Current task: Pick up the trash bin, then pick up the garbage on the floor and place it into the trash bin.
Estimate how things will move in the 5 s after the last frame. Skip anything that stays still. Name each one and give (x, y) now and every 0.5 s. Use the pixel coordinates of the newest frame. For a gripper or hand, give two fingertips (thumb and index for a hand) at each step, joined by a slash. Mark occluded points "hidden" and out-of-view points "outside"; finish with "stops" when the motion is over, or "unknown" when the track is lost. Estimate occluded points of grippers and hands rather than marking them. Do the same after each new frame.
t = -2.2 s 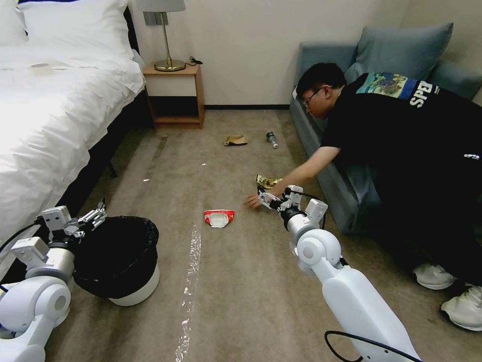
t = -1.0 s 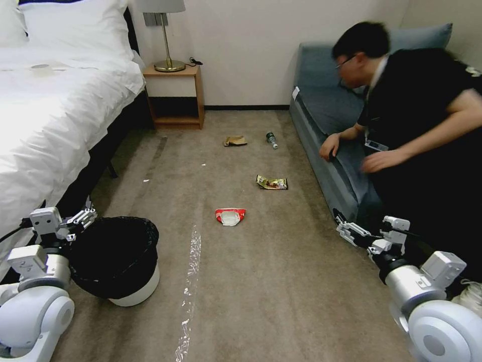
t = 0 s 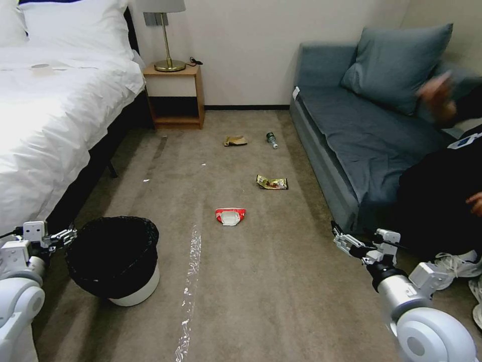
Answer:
white trash bin with black liner: (114, 259) (114, 259) (114, 259) (115, 259) (116, 259) (119, 248) (122, 237) (124, 211) (122, 202) (116, 200) (112, 200)
hand on the left: (419, 94)/(447, 74) outside (449, 136)/(452, 128) (415, 178)/(416, 187) (410, 179)/(413, 189) (411, 179)/(415, 190) stops
robot's left gripper: (33, 227)/(74, 224) (44, 242)/(82, 238) (44, 246)/(80, 239) (69, 243)/(101, 236) (77, 247)/(104, 241) (83, 241)/(93, 239) (86, 222)/(89, 222) (94, 187)/(95, 187) (93, 179)/(95, 179) (83, 179)/(85, 179) (80, 177)/(82, 178)
robot's right gripper: (365, 229)/(333, 223) (355, 228)/(324, 222) (347, 233)/(316, 228) (342, 231)/(312, 226) (345, 229)/(315, 224) (342, 229)/(314, 223) (345, 232)/(316, 226) (347, 227)/(319, 221) (340, 225)/(313, 220) (324, 231)/(298, 230) (321, 231)/(295, 232)

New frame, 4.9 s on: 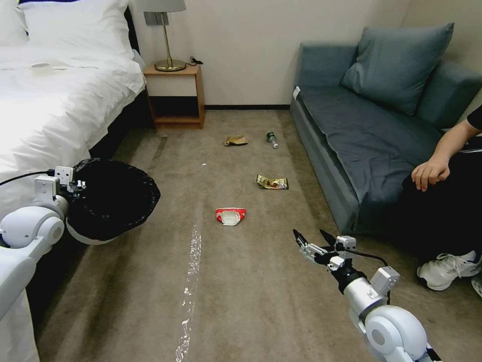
red and white wrapper: (230, 216) (230, 216) (230, 218) (231, 221) (230, 225) (230, 232) (231, 246) (231, 263) (231, 284) (230, 307) (230, 333)
gold snack wrapper: (272, 183) (272, 183) (273, 184) (273, 186) (274, 189) (275, 195) (277, 205) (280, 217) (283, 232) (286, 247) (289, 265)
hand on the left: (412, 179)/(418, 189) (412, 179)/(418, 189) (411, 183)/(415, 193) (418, 188)/(423, 198) (421, 192)/(426, 202) (429, 201)/(435, 212) (448, 221)/(454, 233) (471, 243)/(474, 251) outside outside outside
robot's right gripper: (321, 231)/(295, 232) (318, 233)/(293, 233) (318, 233)/(293, 234) (317, 234)/(292, 235) (314, 236)/(289, 236) (311, 239)/(286, 239) (310, 240)/(285, 241) (309, 241)/(284, 242) (308, 242)/(284, 243) stops

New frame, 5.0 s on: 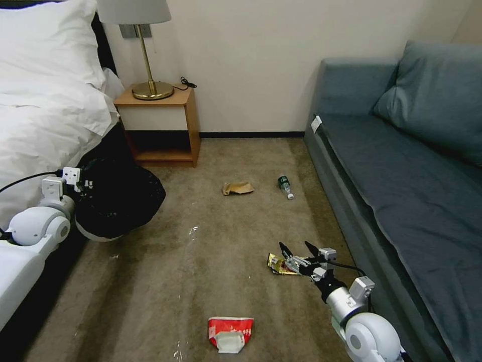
white trash bin with black liner: (119, 199) (120, 204) (122, 210) (128, 212) (130, 214) (130, 215) (133, 217) (135, 216) (141, 213) (148, 212) (157, 210)
red and white wrapper: (230, 333) (230, 335) (230, 335) (230, 335) (230, 335) (230, 335) (230, 335) (230, 335) (230, 335) (230, 331) (230, 315)
robot's left gripper: (89, 177)/(91, 177) (90, 181)/(92, 181) (95, 185)/(97, 186) (101, 191)/(103, 192) (104, 193)/(106, 194) (103, 194)/(105, 195) (107, 196)/(109, 197) (108, 196)/(110, 196) (114, 193)/(116, 194) (122, 193)/(124, 193) (130, 190)/(132, 191)
robot's right gripper: (306, 243)/(281, 244) (297, 251)/(273, 256) (266, 275)/(244, 285) (232, 290)/(210, 303) (223, 306)/(203, 326) (241, 304)/(224, 323) (239, 318)/(224, 341) (238, 323)/(223, 348) (236, 331)/(227, 348) (232, 336)/(231, 337) (232, 320)/(232, 320)

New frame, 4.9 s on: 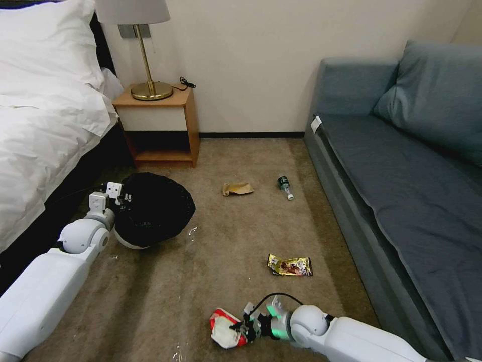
white trash bin with black liner: (153, 210) (171, 206) (184, 204) (188, 202) (193, 201) (194, 201) (192, 201) (196, 200) (197, 202) stops
red and white wrapper: (229, 329) (233, 258) (227, 193) (213, 202) (199, 211) (192, 210) (189, 210) (194, 209) (194, 211) stops
gold snack wrapper: (290, 265) (290, 265) (290, 265) (290, 265) (290, 265) (290, 265) (290, 265) (290, 265) (290, 265) (288, 263) (284, 258)
robot's left gripper: (128, 190)/(130, 191) (145, 187)/(147, 187) (162, 184)/(164, 184) (170, 180)/(171, 181) (173, 179)/(174, 179) (174, 180)/(176, 180) (172, 181)/(173, 181) (176, 180)/(177, 180) stops
robot's right gripper: (231, 329)/(231, 329) (238, 266)/(238, 267) (232, 195)/(232, 195) (201, 179)/(201, 179) (203, 187)/(199, 189) (214, 183)/(200, 190) (279, 208)/(262, 218) (295, 235)/(279, 247) (294, 255)/(278, 267) (286, 258)/(270, 270) (275, 259)/(260, 272)

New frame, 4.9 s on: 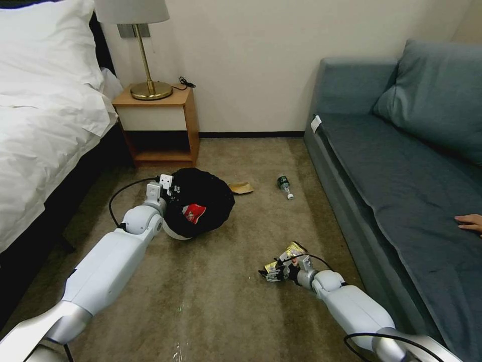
robot's right gripper: (276, 259)/(260, 272) (275, 260)/(259, 273) (275, 251)/(260, 264) (292, 255)/(276, 268) (295, 261)/(280, 273) (289, 263)/(282, 269) (285, 267)/(285, 267) (285, 269)/(285, 269) (291, 265)/(282, 273) (295, 258)/(280, 273) (287, 256)/(272, 271)

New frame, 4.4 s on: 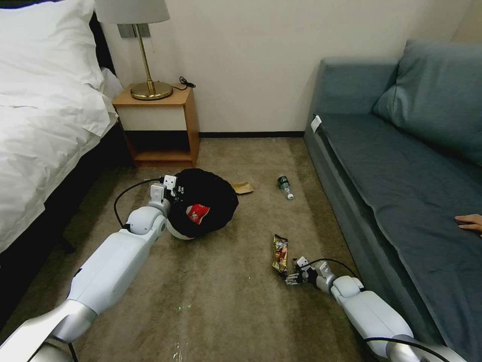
red and white wrapper: (198, 213) (199, 214) (199, 214) (200, 214) (200, 214) (201, 214) (202, 213) (205, 211) (206, 208) stops
gold snack wrapper: (280, 254) (280, 255) (280, 256) (279, 256) (279, 254) (279, 248) (277, 226) (260, 197) (229, 184) hidden hidden
robot's right gripper: (295, 260)/(280, 274) (287, 255)/(272, 270) (278, 257)/(263, 271) (275, 261)/(265, 270) (271, 265)/(269, 267) (272, 260)/(272, 260) (274, 234)/(274, 234) (264, 191)/(263, 191) (222, 183)/(222, 183) (221, 197)/(218, 199) (234, 188)/(219, 195)

